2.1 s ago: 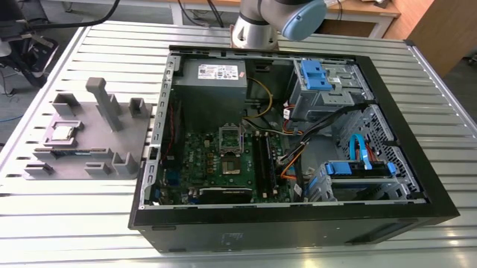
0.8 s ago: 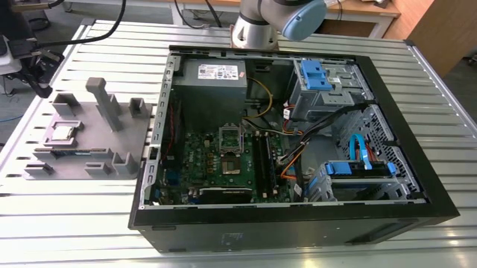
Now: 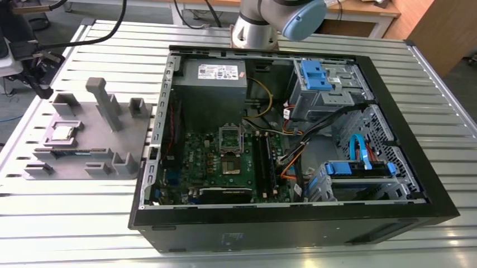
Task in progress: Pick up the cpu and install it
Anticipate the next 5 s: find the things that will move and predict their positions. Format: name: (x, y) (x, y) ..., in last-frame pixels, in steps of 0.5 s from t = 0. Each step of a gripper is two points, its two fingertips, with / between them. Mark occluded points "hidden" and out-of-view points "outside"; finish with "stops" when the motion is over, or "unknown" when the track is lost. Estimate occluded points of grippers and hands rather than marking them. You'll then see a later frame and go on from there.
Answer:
gripper: (52, 100)/(51, 100) (51, 101)/(50, 101) (49, 101)/(49, 101) (49, 101)/(48, 101) (49, 101)/(48, 101) (49, 101)/(48, 101) (49, 104)/(49, 104) (48, 108)/(48, 108) (48, 112)/(48, 112) (49, 115)/(49, 115) (50, 117)/(50, 117)

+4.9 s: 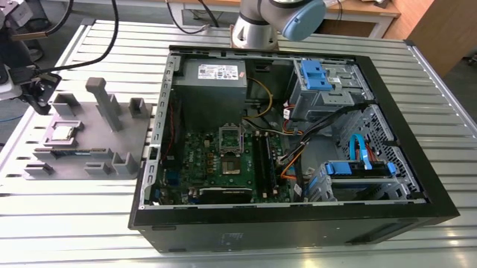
gripper: (50, 117)/(50, 117) (52, 119)/(52, 119) (54, 121)/(53, 121) (55, 125)/(55, 125) (57, 128)/(57, 128) (57, 128)/(57, 128) (59, 130)/(59, 130) (61, 132)/(61, 132) stops

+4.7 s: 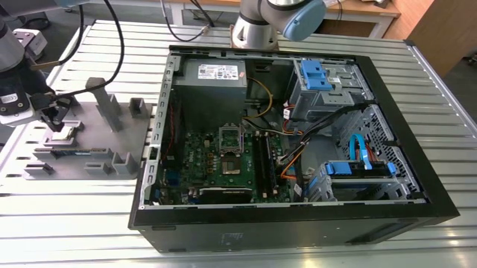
gripper: (64, 133)/(63, 133) (64, 133)/(63, 133) (64, 133)/(63, 133) (68, 134)/(59, 133) (72, 133)/(54, 133) (74, 134)/(53, 133) (76, 135)/(55, 134) stops

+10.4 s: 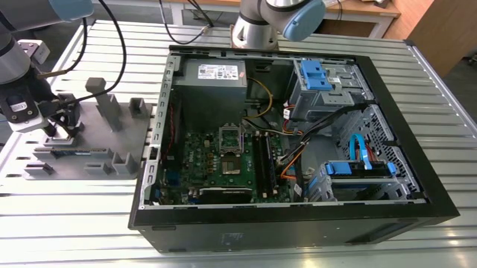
silver CPU chip: (63, 132) (63, 132) (63, 132) (63, 132) (63, 132) (63, 132) (63, 132) (63, 132) (60, 130) (58, 127) (55, 125)
gripper: (77, 138)/(59, 138) (77, 138)/(59, 138) (77, 138)/(59, 138) (77, 137)/(59, 137) (76, 137)/(59, 137) (76, 137)/(59, 137) (76, 137)/(59, 137) (76, 137)/(58, 137) (75, 135)/(57, 136) (73, 133)/(55, 133) (71, 130)/(52, 130)

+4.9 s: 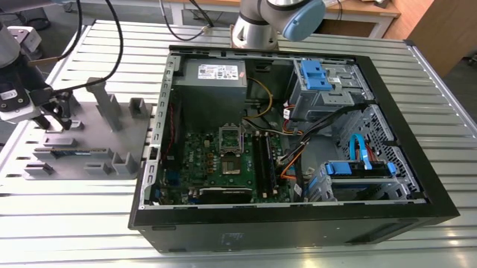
silver CPU chip: (56, 125) (54, 122) (52, 120) (51, 120) (51, 119) (48, 117) (47, 115) (46, 114) stops
gripper: (71, 131)/(53, 131) (69, 128)/(50, 128) (67, 125)/(48, 126) (67, 125)/(48, 126) (66, 124)/(47, 125) (64, 122)/(45, 122) (62, 120)/(43, 120) (62, 119)/(42, 119) stops

